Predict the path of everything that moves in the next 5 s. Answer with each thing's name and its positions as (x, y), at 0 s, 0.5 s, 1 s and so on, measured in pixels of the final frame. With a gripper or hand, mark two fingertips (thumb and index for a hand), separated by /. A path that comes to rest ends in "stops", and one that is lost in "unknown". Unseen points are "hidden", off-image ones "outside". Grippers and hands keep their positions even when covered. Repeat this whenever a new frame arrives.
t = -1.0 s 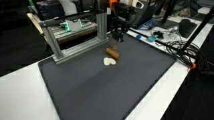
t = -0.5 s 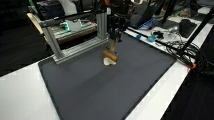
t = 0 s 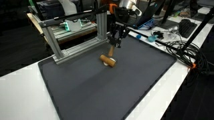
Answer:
wooden roller with black grip: (110, 55) (113, 52) (116, 49) (114, 49) (112, 52) (111, 53) (110, 54) (107, 55) (102, 46) (98, 31) (98, 16)
gripper: (118, 44)/(113, 41) (122, 40)/(116, 38) (122, 38)/(118, 36) (119, 36)/(115, 34) (119, 40)/(115, 38) (120, 42)/(116, 40) (119, 45)/(115, 41) (116, 48)/(112, 44) (108, 37)/(106, 34) (98, 10)/(100, 8) (94, 0)/outside

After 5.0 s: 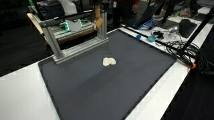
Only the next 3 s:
wooden roller with black grip: (98, 16) (98, 18) (96, 19) (93, 21) (93, 21) (94, 22) (101, 49)
human hand: (132, 10)/(133, 12) (136, 10)/(137, 13) (136, 10)/(137, 12) (135, 9)/(136, 12) (133, 9)/(134, 11) (129, 9)/(130, 11) (127, 9)/(128, 12)
gripper: (94, 0)/outside (95, 3)/(99, 1) (93, 4)/(99, 4) (90, 10)/(95, 9) (87, 8)/(93, 6) (83, 7)/(93, 3) (66, 2)/outside

